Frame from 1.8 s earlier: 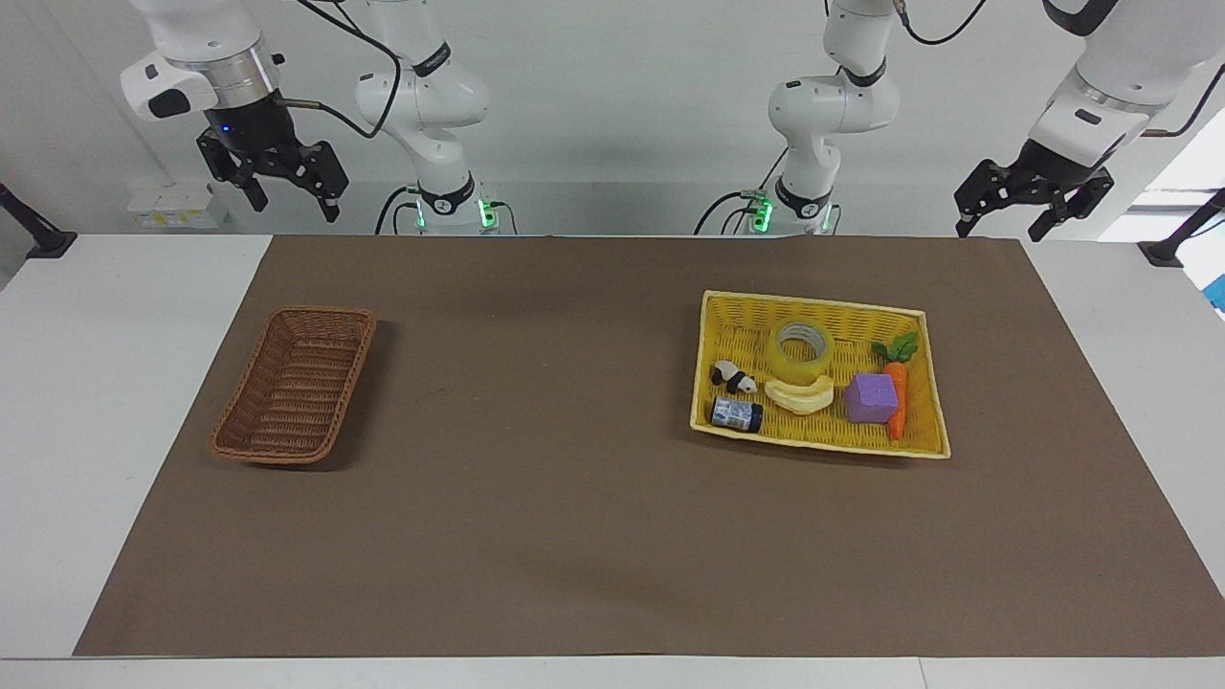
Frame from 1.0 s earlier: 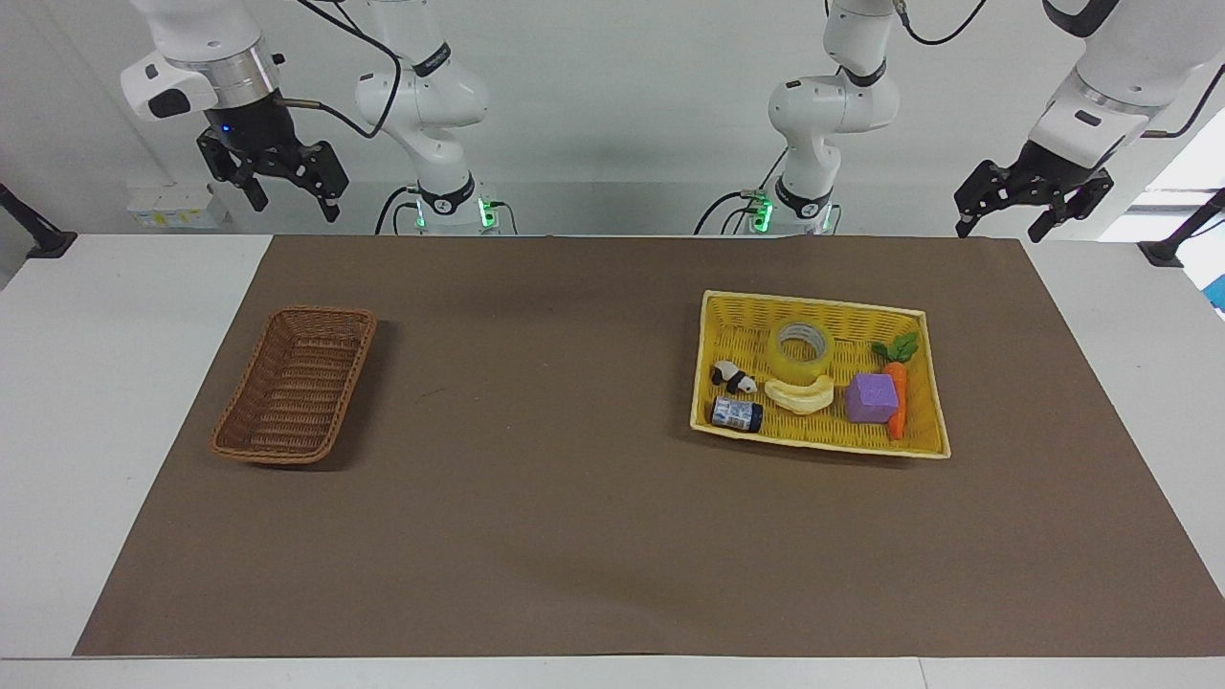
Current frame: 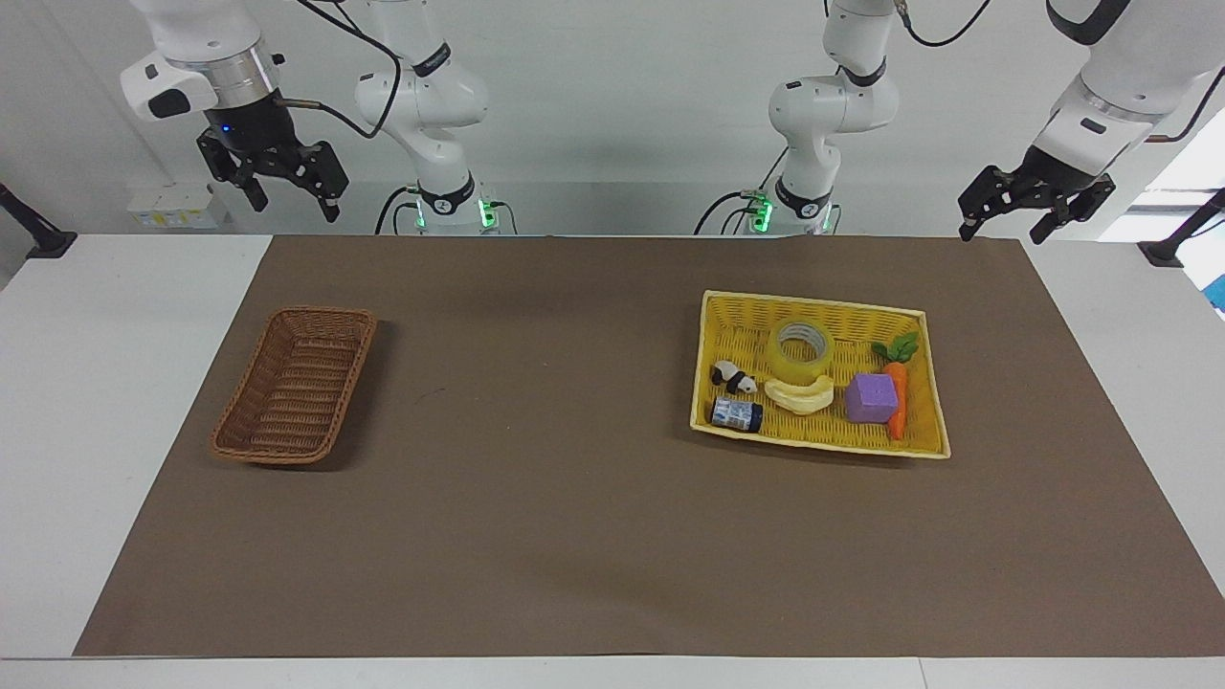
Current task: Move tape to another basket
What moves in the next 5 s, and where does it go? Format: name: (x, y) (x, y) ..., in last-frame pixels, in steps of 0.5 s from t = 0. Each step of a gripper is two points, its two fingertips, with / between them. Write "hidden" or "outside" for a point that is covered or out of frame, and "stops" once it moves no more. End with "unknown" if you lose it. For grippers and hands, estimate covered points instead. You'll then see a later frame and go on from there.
yellow tape roll: (798, 350) (798, 350) (798, 350) (798, 350) (798, 350) (798, 350) (798, 350) (811, 341) (811, 326) (761, 302) (668, 273)
robot's left gripper: (969, 236)/(1035, 237) (957, 238)/(1022, 239) (906, 241)/(971, 239) (865, 291)/(924, 285) (842, 327)/(894, 320) (818, 344)/(859, 337) (811, 353)/(828, 350) (826, 347)/(837, 345) (847, 325)/(859, 322) (789, 309)/(801, 309) (683, 285)/(695, 286)

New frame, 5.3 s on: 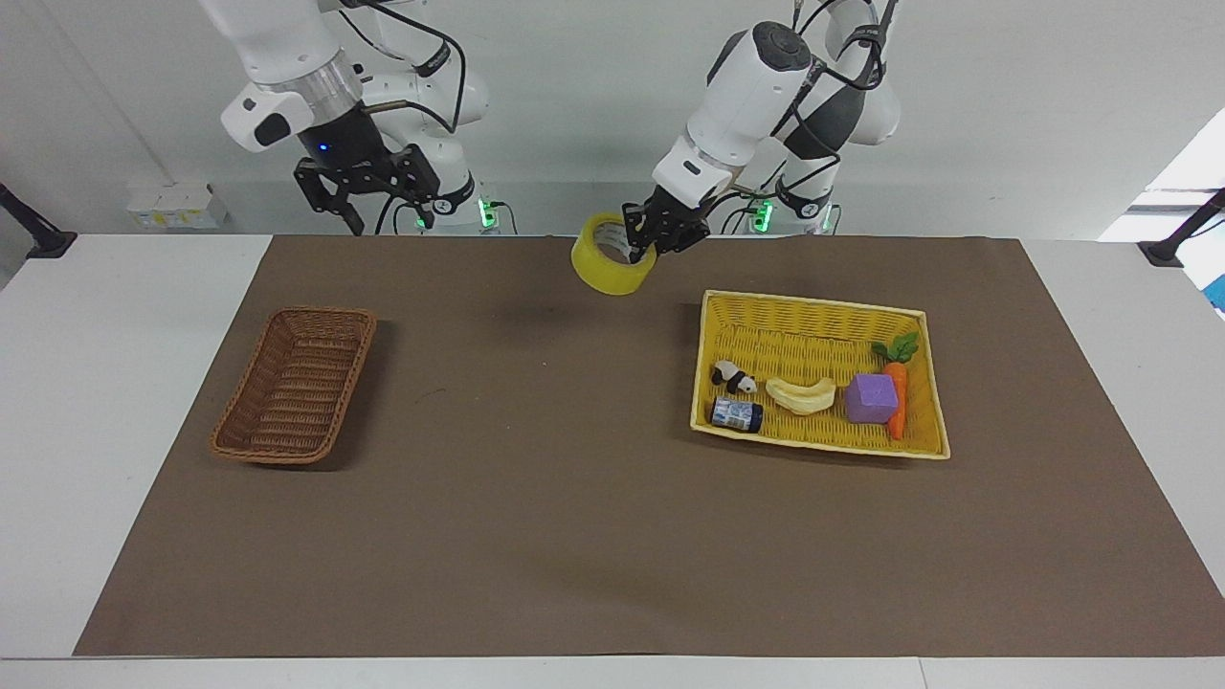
yellow tape roll: (612, 255) (571, 230) (544, 228) (520, 230) (507, 232) (472, 247) (397, 275) (324, 314) (302, 342) (296, 362) (273, 383)
robot's left gripper: (633, 263)/(645, 264) (589, 241)/(601, 244) (564, 239)/(575, 243) (537, 239)/(549, 243) (529, 231)/(550, 240) (578, 234)/(627, 248) (703, 299)/(755, 299) (822, 318)/(880, 321) (914, 281)/(981, 283) stops
robot's right gripper: (363, 230)/(428, 223) (467, 245)/(518, 219) (490, 242)/(534, 208) (489, 243)/(530, 208) (507, 235)/(516, 227) (491, 242)/(491, 242) (399, 278)/(399, 278) (327, 318)/(327, 318) (313, 347)/(313, 347) (307, 365)/(313, 360) (282, 376)/(312, 348)

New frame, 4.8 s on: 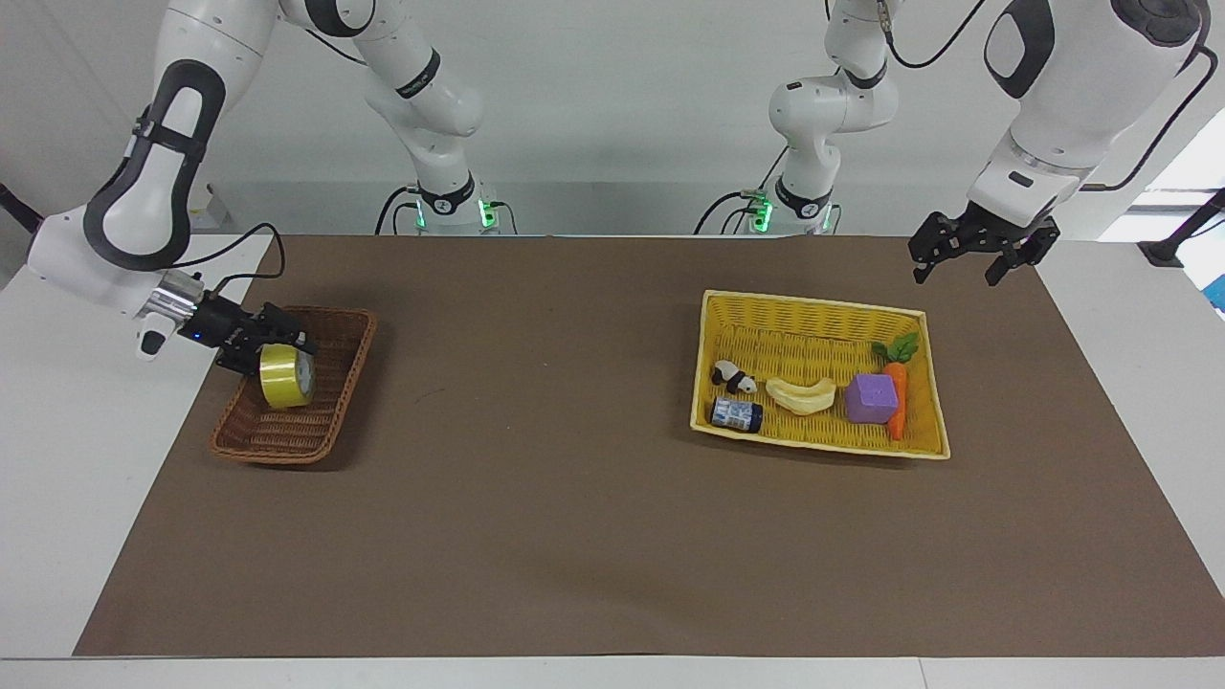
yellow tape roll: (287, 375) (258, 392) (273, 394) (294, 404) stops
robot's left gripper: (922, 279)/(989, 280) (929, 279)/(996, 281) (928, 277)/(995, 280) (925, 258)/(994, 262) (942, 256)/(1010, 257) stops
robot's right gripper: (295, 372)/(316, 353) (256, 385)/(297, 353) (249, 377)/(302, 349) (253, 361)/(304, 336) (249, 352)/(307, 338) (324, 326)/(385, 325) (293, 266)/(358, 271) (245, 178)/(309, 186) (269, 174)/(330, 184) (256, 177)/(323, 186) (270, 174)/(338, 183)

